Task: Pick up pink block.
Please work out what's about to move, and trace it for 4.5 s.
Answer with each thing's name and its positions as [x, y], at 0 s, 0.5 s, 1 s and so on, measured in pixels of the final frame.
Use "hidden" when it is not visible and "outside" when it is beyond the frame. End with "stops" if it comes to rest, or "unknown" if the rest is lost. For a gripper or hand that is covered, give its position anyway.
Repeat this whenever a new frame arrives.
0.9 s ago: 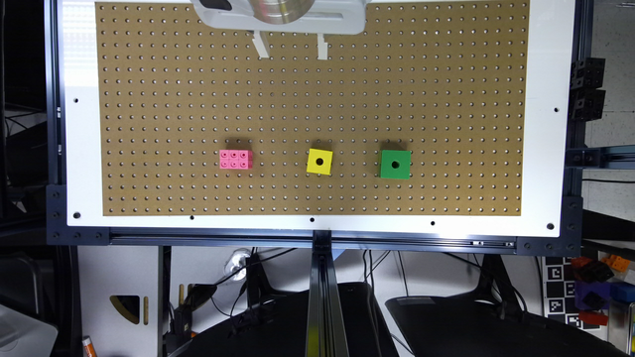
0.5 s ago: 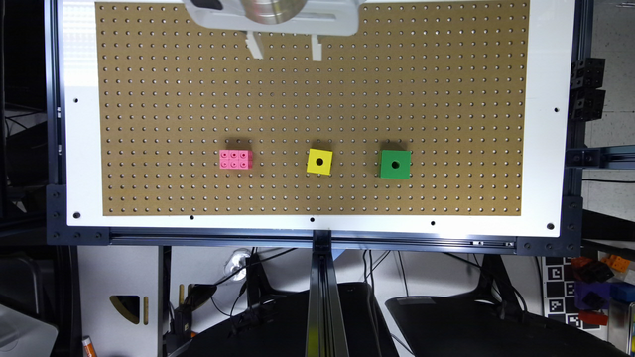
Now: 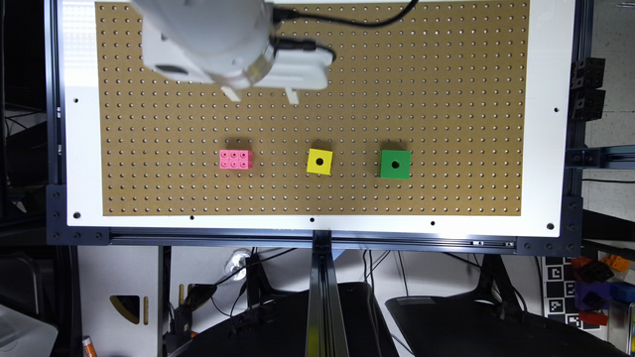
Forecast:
gripper: [262, 94] [242, 112] [213, 129] [216, 137] [227, 141] [229, 143] [228, 149] [236, 153] [234, 158] [229, 158]

